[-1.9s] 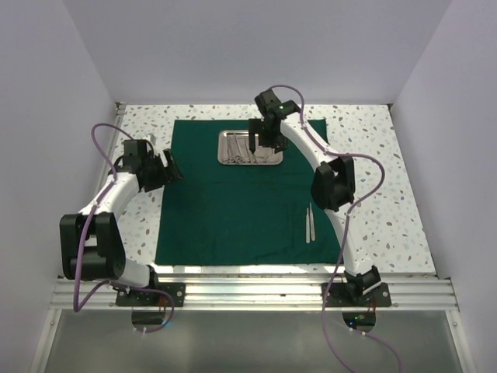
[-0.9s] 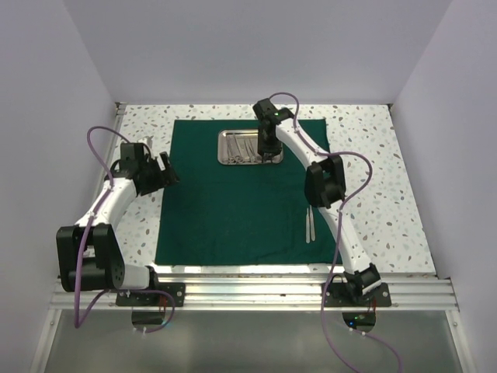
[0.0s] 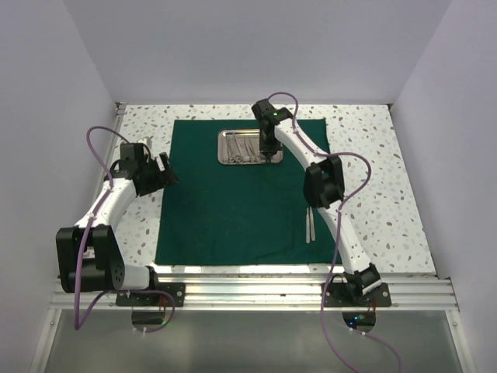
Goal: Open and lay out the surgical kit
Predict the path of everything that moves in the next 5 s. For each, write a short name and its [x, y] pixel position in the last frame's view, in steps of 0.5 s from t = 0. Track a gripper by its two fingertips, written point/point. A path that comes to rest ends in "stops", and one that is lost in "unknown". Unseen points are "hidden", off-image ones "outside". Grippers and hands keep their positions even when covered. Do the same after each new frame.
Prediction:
steel scalpel handle: [266, 157] [266, 160] [266, 161] [266, 161] [266, 161] [266, 161] [266, 159] [269, 151] [273, 143] hidden [316, 224]
robot's left gripper: [157, 188]/[177, 180] [158, 188]/[178, 180] [159, 190]/[179, 182] [161, 189]/[180, 182] [160, 189]/[180, 181] [160, 190]/[180, 182] [160, 190]/[180, 183] [160, 191]/[180, 183] [161, 193]/[181, 185] [164, 194]/[184, 186] [165, 182]/[183, 174]
robot's right gripper: [270, 156]/[270, 156] [279, 154]/[279, 154] [284, 148]/[284, 148] [270, 146]/[277, 146] [269, 155]/[274, 156] [271, 159]/[273, 159] [271, 158]/[271, 158] [272, 147]/[272, 147] [290, 158]/[290, 158] [312, 216]/[312, 216] [297, 215]/[320, 214]

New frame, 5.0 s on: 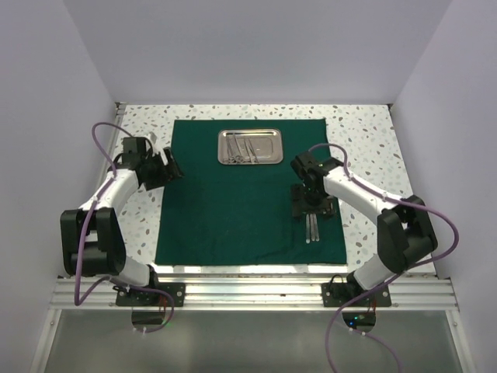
steel tweezers: [253, 151] [253, 151] [253, 151] [256, 151] [260, 154] [254, 168] [251, 191] [256, 206] stops
robot's left gripper: [165, 183]/[183, 175] [169, 163]/[187, 156] [162, 166]/[182, 158] [159, 172]/[179, 164] [157, 172]/[178, 165] [164, 171]/[184, 164] [174, 170]/[193, 163] [185, 144]/[205, 137] [224, 128]/[243, 123] [235, 140]/[251, 135] [245, 137]/[259, 133]
robot's right gripper: [299, 221]/[322, 219] [253, 143]/[270, 142] [257, 158]/[264, 158] [258, 159]/[262, 159] [261, 158]/[261, 158] [267, 152]/[267, 152] [262, 216]/[262, 216] [249, 222]/[267, 223] [275, 202]/[301, 202] [305, 214]/[335, 211] [305, 212]/[335, 207]

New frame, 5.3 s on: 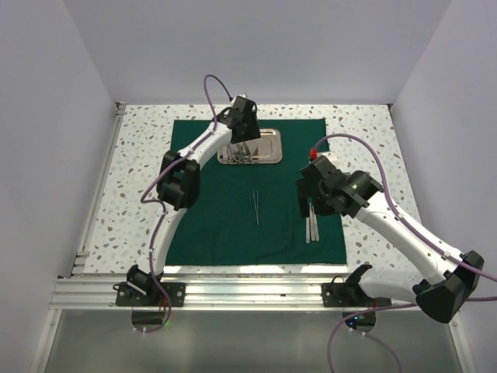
steel tweezers: [247, 150] [247, 150] [248, 150] [250, 152] [253, 156] [257, 173] [258, 205] [262, 207] stops
robot's left gripper: [243, 140]/[258, 137] [245, 145]/[259, 142] [247, 146]/[255, 145] [251, 147]/[252, 147] [255, 139]/[257, 139] [259, 171]/[260, 171] [257, 195]/[258, 195] [255, 192]/[265, 192] [238, 157]/[246, 156] [236, 143]/[243, 142] [235, 147]/[242, 146]
robot's right gripper: [307, 210]/[337, 206] [312, 211]/[342, 208] [315, 214]/[345, 210] [315, 215]/[345, 212] [315, 215]/[345, 213] [315, 219]/[344, 216] [315, 221]/[345, 220] [315, 225]/[344, 225] [313, 223]/[343, 222] [314, 214]/[345, 212] [312, 211]/[341, 207]

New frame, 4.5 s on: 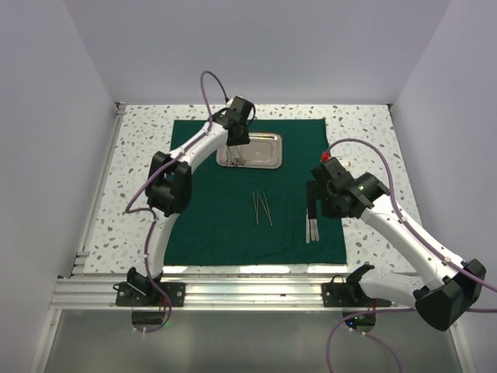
steel tweezers: [238, 151] [238, 151] [241, 151] [252, 151] [255, 144] [250, 200] [251, 204] stops
robot's left gripper: [237, 143]/[244, 142] [234, 146]/[241, 146] [239, 147]/[244, 146] [254, 146]/[254, 146] [257, 140]/[257, 140] [252, 195]/[253, 195] [251, 195]/[262, 196] [236, 146]/[246, 145] [225, 146]/[233, 145] [229, 146]/[235, 146] [232, 146]/[234, 146]
robot's right gripper: [315, 214]/[345, 212] [312, 211]/[342, 207] [312, 210]/[341, 206] [312, 209]/[342, 205] [312, 207]/[342, 204] [308, 218]/[337, 216] [307, 220]/[335, 218] [310, 218]/[339, 215] [308, 211]/[337, 207] stops

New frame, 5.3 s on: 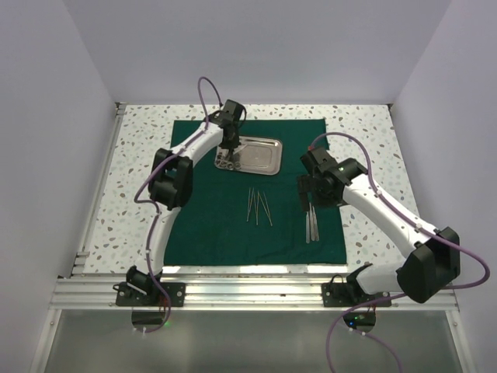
steel surgical scissors: [232, 155] [232, 150] [224, 169] [211, 198] [207, 212] [206, 218] stops
ring-handled steel forceps: [230, 155] [231, 157] [231, 157] [231, 157] [231, 157] [231, 157] [231, 157] [231, 157] [233, 153] [222, 163] [204, 194]
robot's left gripper: [231, 148]/[233, 148] [233, 139]/[235, 139] [235, 146]/[237, 146] [211, 186]/[213, 186] [200, 196]/[214, 195] [221, 153]/[233, 153] [226, 147]/[237, 147] [230, 148]/[231, 148] [235, 148]/[236, 148] [230, 134]/[230, 134] [203, 190]/[203, 190]
robot's right gripper: [309, 209]/[337, 204] [309, 213]/[338, 209] [311, 216]/[339, 213] [307, 220]/[335, 217] [306, 221]/[333, 218] [309, 220]/[337, 217] [312, 220]/[341, 216] [311, 221]/[339, 216] [311, 221]/[339, 216] [308, 219]/[336, 215] [303, 222]/[330, 219]

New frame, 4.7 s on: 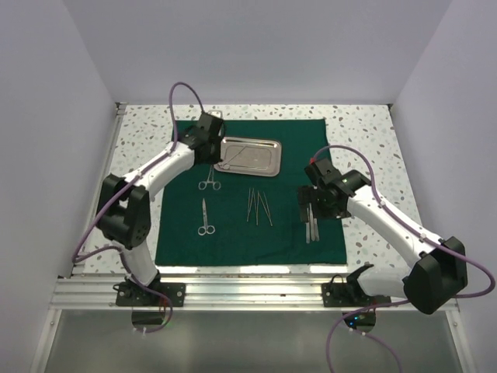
ring-handled steel forceps: [210, 174] [198, 213] stops
ring-handled steel forceps: [231, 159] [231, 159] [231, 159] [231, 159] [232, 158] [233, 157] [234, 157] [232, 158] [229, 157] [216, 173] [203, 196]
robot's left gripper: [214, 159]/[214, 159] [197, 190]/[207, 190] [217, 147]/[227, 147] [237, 140]/[246, 140] [242, 143]/[249, 143] [235, 144]/[239, 144] [238, 145]/[239, 145] [238, 145]/[239, 146] [235, 142]/[235, 143] [222, 146]/[223, 146] [200, 191]/[201, 191]

